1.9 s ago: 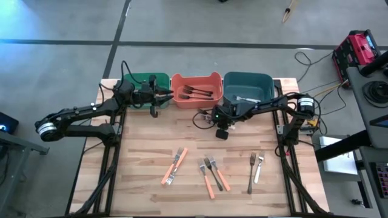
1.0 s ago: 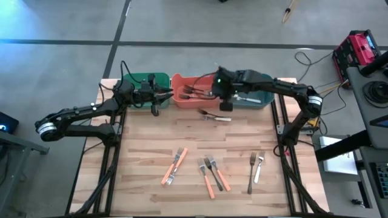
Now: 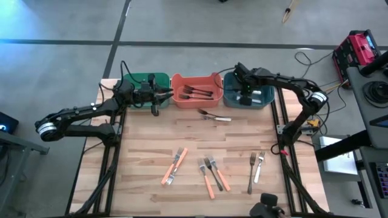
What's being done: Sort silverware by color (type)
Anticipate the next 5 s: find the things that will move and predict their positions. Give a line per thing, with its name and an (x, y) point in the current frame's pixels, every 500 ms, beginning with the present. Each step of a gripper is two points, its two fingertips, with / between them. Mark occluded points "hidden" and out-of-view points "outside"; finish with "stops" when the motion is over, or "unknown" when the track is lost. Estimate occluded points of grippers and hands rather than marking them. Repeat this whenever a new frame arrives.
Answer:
robot's left gripper: (173, 90)/(174, 93) (173, 90)/(174, 93) (173, 90)/(174, 93) (173, 90)/(174, 93) (173, 90)/(174, 93) (174, 93)/(174, 96) (177, 118)/(177, 120) (172, 141)/(173, 143) (172, 152)/(173, 154) (171, 159)/(173, 162) (171, 160)/(172, 164)
robot's right gripper: (243, 92)/(243, 91) (240, 94)/(240, 93) (240, 94)/(240, 93) (240, 94)/(241, 93) (240, 95)/(241, 92) (239, 91)/(241, 86) (231, 88)/(233, 84) (221, 105)/(222, 101) (219, 108)/(219, 105) (220, 110)/(220, 107) (219, 113)/(219, 110)

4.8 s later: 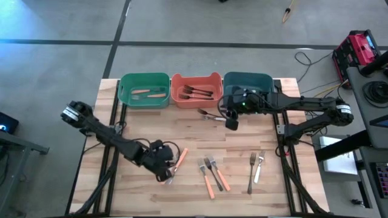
orange-handled fork: (172, 166) (172, 166) (172, 166) (172, 165) (171, 165) (171, 161) (171, 144) (171, 127) (169, 110) (172, 78) (163, 73)
robot's left gripper: (173, 160)/(174, 163) (172, 161)/(175, 167) (172, 161)/(175, 168) (172, 161)/(175, 167) (170, 159)/(173, 164) (170, 160)/(171, 161) (170, 152)/(170, 152) (171, 128)/(172, 129) (176, 106)/(176, 107) (172, 77)/(173, 78) (167, 72)/(167, 73)
robot's right gripper: (219, 111)/(220, 108) (219, 116)/(219, 114) (218, 119)/(219, 116) (218, 119)/(219, 116) (218, 119)/(219, 116) (218, 119)/(219, 116) (218, 119)/(218, 116) (214, 120)/(214, 117) (210, 116)/(210, 113) (211, 92)/(212, 90) (219, 74)/(220, 73)

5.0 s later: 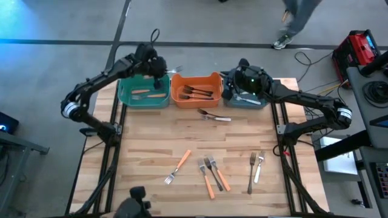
orange-handled fork: (163, 73) (154, 81) (144, 88) (145, 89) (145, 90) (146, 91) (147, 93) (147, 94) (147, 94) (147, 94) hidden
robot's left gripper: (167, 72)/(167, 73) (147, 84)/(147, 84) (147, 89)/(147, 89) (148, 93)/(148, 93) (149, 92)/(149, 92) (149, 91)/(150, 92) (149, 91)/(150, 92) (152, 88)/(153, 89) (168, 89)/(169, 90) stops
robot's right gripper: (219, 74)/(220, 73) (220, 73)/(220, 72) (220, 74)/(221, 73) (220, 76)/(221, 74) (220, 76)/(221, 74) (221, 76)/(221, 75) (220, 77)/(221, 76) (220, 77)/(221, 76) (213, 90)/(213, 89) (210, 99)/(211, 98) (215, 111)/(215, 110)

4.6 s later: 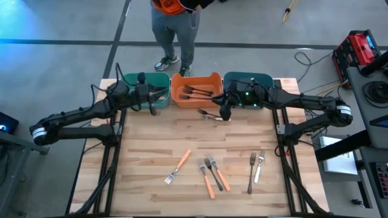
robot's right gripper: (212, 101)/(212, 100) (215, 113)/(215, 112) (216, 116)/(216, 115) (214, 121)/(214, 120) (211, 122)/(211, 118) (209, 122)/(210, 117) (211, 122)/(212, 117) (212, 122)/(213, 118) (212, 125)/(212, 120) (212, 126)/(212, 121) (212, 126)/(212, 125)

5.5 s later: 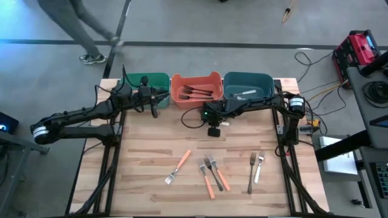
white-handled fork: (216, 121) (214, 117) (214, 113) (230, 95) (244, 87) (249, 86) (250, 85) (247, 87) stops
robot's left gripper: (169, 91)/(169, 93) (169, 92)/(169, 93) (169, 92)/(169, 93) (169, 92)/(169, 93) (169, 92)/(169, 94) (169, 93)/(169, 95) (166, 82)/(167, 83) stops
robot's right gripper: (209, 122)/(209, 122) (207, 118)/(207, 118) (207, 113)/(207, 113) (222, 91)/(222, 91) (240, 84)/(240, 84) (244, 86)/(244, 86) (244, 84)/(244, 83) (241, 87)/(241, 87) stops

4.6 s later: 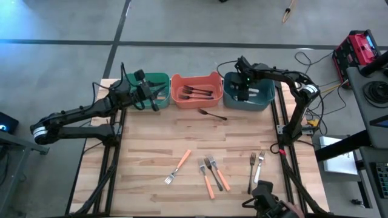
robot's left gripper: (166, 83)/(167, 85) (166, 83)/(167, 85) (171, 93)/(171, 95) (173, 98)/(174, 100) (175, 100)/(175, 101) (175, 100)/(175, 101) (175, 99)/(175, 101) (175, 99)/(175, 101) (175, 101)/(175, 102) (182, 126)/(182, 127) (185, 142)/(186, 144)
robot's right gripper: (239, 88)/(239, 88) (239, 87)/(239, 87) (239, 86)/(239, 86) (241, 90)/(241, 90) (239, 90)/(239, 90) (239, 90)/(239, 89) (238, 89)/(238, 88) (239, 90)/(240, 87) (236, 87)/(236, 87) (220, 96)/(220, 96) (218, 100)/(218, 100)

